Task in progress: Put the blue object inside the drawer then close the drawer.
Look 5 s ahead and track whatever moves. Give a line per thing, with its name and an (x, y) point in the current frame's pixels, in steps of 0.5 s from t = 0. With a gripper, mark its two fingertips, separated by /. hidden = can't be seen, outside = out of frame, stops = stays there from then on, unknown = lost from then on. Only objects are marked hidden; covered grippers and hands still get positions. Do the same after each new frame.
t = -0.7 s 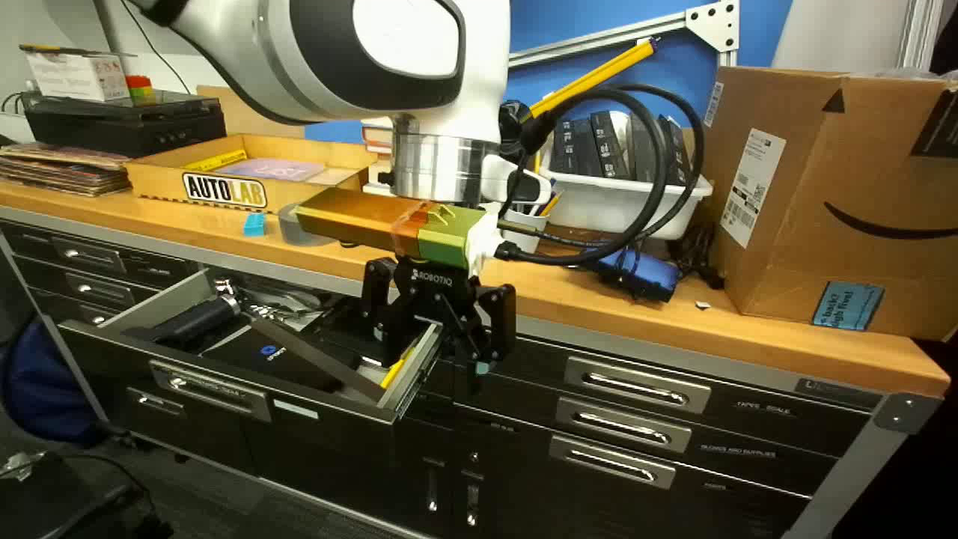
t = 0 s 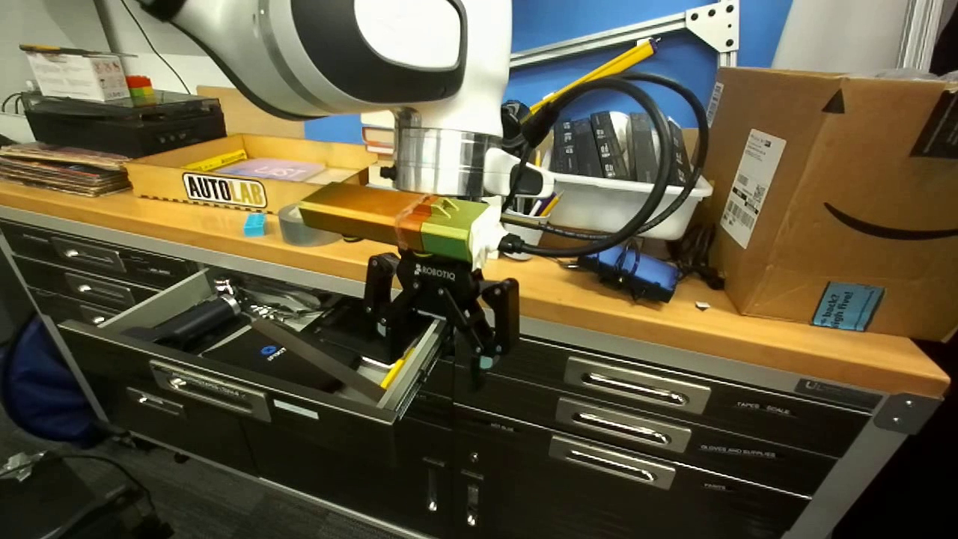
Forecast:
gripper: (473, 390)/(397, 362) (473, 390)/(397, 362) (473, 390)/(397, 362) (473, 390)/(397, 362) (467, 385)/(392, 359) (377, 281)/(318, 278) (309, 246)/(258, 247) (270, 245)/(221, 247) (257, 223)/(210, 225) (265, 206)/(220, 208) (265, 220)/(218, 221)

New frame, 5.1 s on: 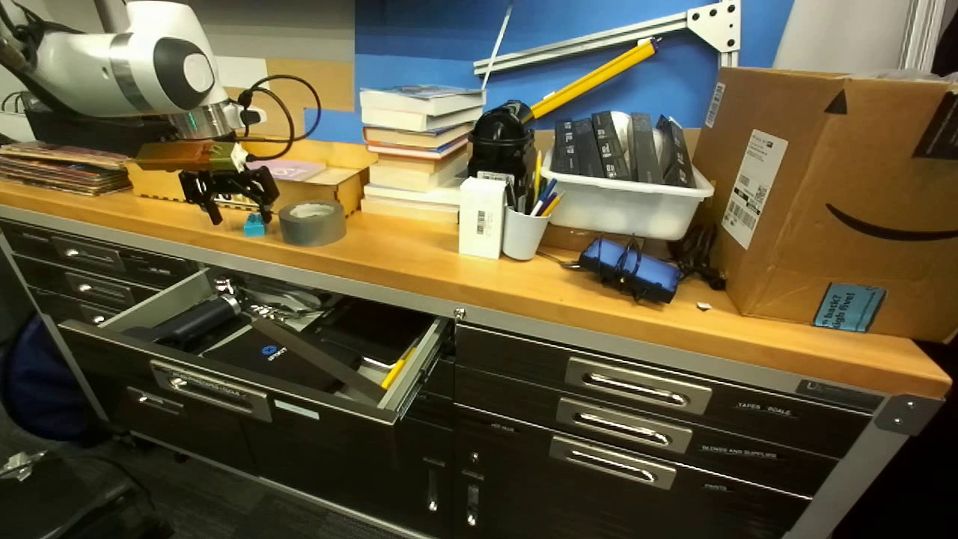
small blue block: (254, 225) (252, 226) (245, 234) (263, 266) (284, 301) (294, 327) (302, 353) hidden hidden hidden hidden
black drawer with metal handle: (266, 347) (266, 347) (266, 347) (266, 347) (266, 347) (266, 347) (266, 347) (272, 344) (279, 339) (293, 330) (309, 320)
gripper: (267, 222)/(221, 223) (268, 228)/(240, 228) (261, 236)/(243, 236) (260, 258)/(238, 260) (303, 299)/(283, 299) (322, 338)/(278, 332) (326, 376)/(271, 362) (306, 455)/(242, 431) (325, 452)/(273, 427) (355, 408)/(318, 384) (401, 372)/(371, 351)

